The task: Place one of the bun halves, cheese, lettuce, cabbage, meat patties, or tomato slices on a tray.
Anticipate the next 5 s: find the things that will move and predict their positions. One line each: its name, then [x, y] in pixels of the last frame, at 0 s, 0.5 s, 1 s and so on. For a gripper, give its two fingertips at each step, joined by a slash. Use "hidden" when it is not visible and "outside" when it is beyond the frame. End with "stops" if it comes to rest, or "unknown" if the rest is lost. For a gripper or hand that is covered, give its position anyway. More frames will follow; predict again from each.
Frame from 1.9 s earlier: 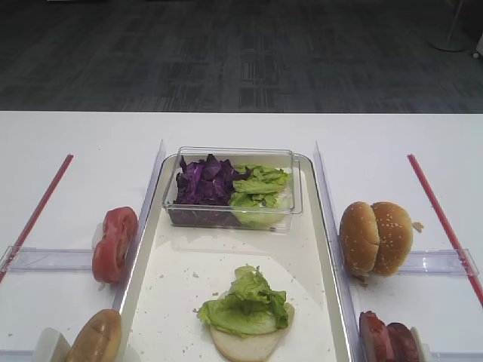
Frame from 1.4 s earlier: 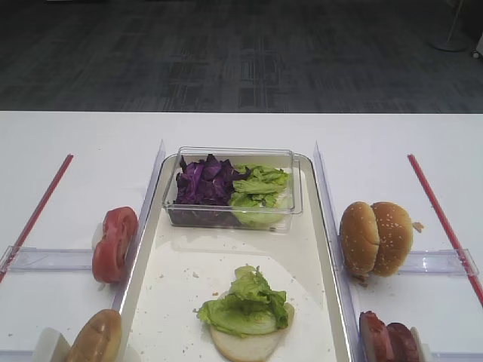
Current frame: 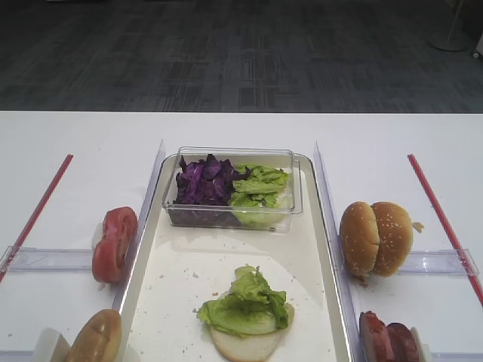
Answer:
robot's left gripper: outside outside outside/[29, 194] [1, 198]/[49, 197] [10, 215]/[56, 214] [10, 215]/[57, 214] [41, 219]/[87, 219] [79, 231]/[126, 234] [92, 234]/[140, 239] [94, 232]/[141, 237] [107, 231]/[155, 231]

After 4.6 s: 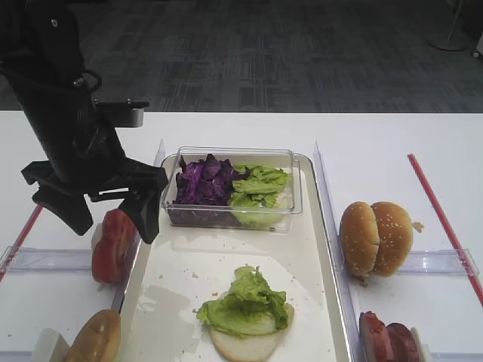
robot's left gripper: [94, 232]/[142, 236] [108, 231]/[156, 231] [112, 235]/[159, 235] [120, 241]/[166, 239] [127, 242]/[169, 239] [126, 241]/[168, 239] [118, 240]/[157, 239] [115, 240]/[149, 239] [116, 239]/[139, 239] [115, 238]/[128, 239] [115, 238]/[122, 238]

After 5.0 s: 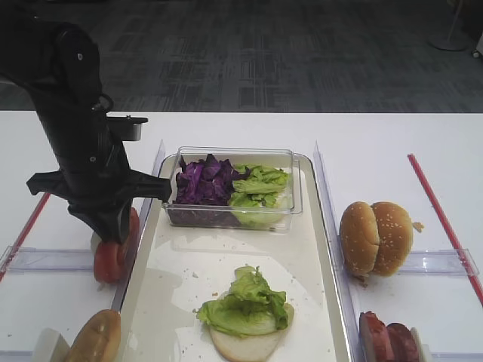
red tomato slice: [120, 244] [120, 244] [120, 242] [121, 237] [129, 213] [132, 200] [151, 200] [166, 200] [182, 198] [196, 196] [205, 193]
robot's left gripper: [115, 238]/[122, 238] [115, 238]/[122, 238] [115, 238]/[121, 238] [116, 229]/[122, 230] [122, 205]/[128, 205] [122, 193]/[128, 193] [143, 195]/[149, 195] [153, 194]/[158, 195] [173, 193]/[177, 193] [182, 191]/[186, 191] [193, 188]/[198, 187]

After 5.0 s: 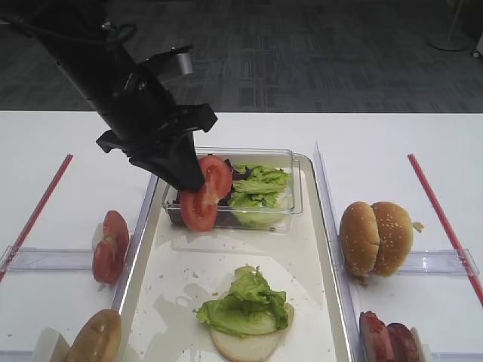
red tomato slice: [205, 193] [222, 187] [224, 207] [230, 236] [247, 263] [258, 273] [252, 293] [256, 301] [258, 303] [247, 303] [249, 305]
robot's left gripper: [193, 188]/[198, 187] [211, 181]/[216, 180] [211, 189]/[216, 188] [215, 237]/[220, 236] [233, 258]/[238, 257] [244, 266]/[249, 266] [235, 288]/[240, 288] [245, 289]/[250, 289] [245, 301]/[249, 301] [233, 299]/[237, 299] [239, 300]/[243, 299]

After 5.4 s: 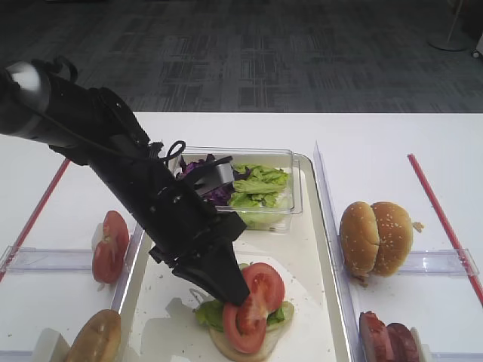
red tomato slice: [253, 308] [258, 314] [257, 317] [254, 319] [254, 319] [253, 318] [255, 315] [252, 316] [249, 318] stops
robot's left gripper: [239, 303]/[243, 302] [245, 310]/[249, 309] [243, 312]/[247, 312] [238, 315]/[242, 315] [236, 315]/[241, 315] [234, 314]/[245, 314] [237, 304]/[250, 304] [223, 309]/[241, 310] [220, 307]/[246, 309] [224, 285]/[248, 289] [223, 286]/[248, 289]

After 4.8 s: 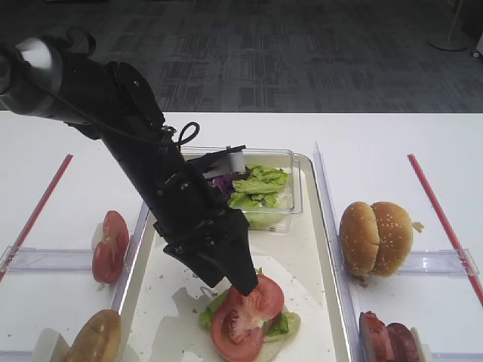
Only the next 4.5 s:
robot's left gripper: [223, 286]/[248, 290] [209, 284]/[234, 290] [192, 231]/[219, 239] [165, 194]/[193, 204] [128, 179]/[157, 188] [87, 169]/[117, 175] [50, 165]/[82, 167] [44, 165]/[76, 167] [47, 159]/[79, 160] [23, 106]/[62, 108]

